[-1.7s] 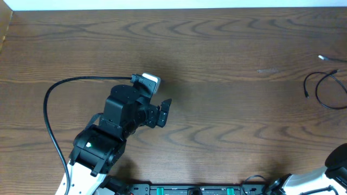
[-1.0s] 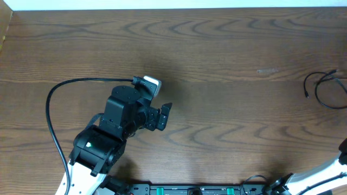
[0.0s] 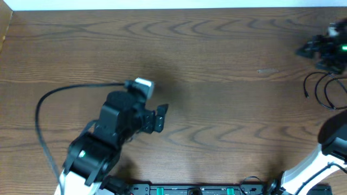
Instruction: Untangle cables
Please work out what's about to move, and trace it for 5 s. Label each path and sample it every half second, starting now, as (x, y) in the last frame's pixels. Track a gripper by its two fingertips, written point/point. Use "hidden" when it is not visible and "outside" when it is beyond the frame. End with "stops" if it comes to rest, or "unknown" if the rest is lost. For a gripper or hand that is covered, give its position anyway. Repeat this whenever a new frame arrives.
robot's left gripper: (139, 96)/(167, 105) (103, 119)/(134, 122) (90, 130)/(122, 130) (90, 131)/(122, 131) (90, 132)/(122, 132) (89, 132)/(122, 132) (89, 132)/(121, 132) (89, 132)/(121, 132) (89, 132)/(121, 132) (87, 130)/(119, 130) (88, 122)/(120, 121)
robot's right gripper: (296, 53)/(315, 65) (255, 61)/(275, 58) (272, 129)/(309, 111) (283, 191)/(326, 178) outside/(312, 188) (279, 123)/(313, 118) (268, 104)/(299, 102) (268, 109)/(297, 113) (269, 109)/(297, 113) (264, 109)/(292, 112) (261, 110)/(289, 112)

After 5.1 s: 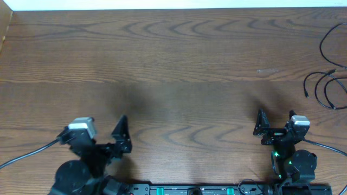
robot's left gripper: (94, 118)/(125, 117) (123, 115)/(148, 114) (128, 108)/(153, 110) (113, 108)/(138, 106) (96, 113)/(122, 107) stops

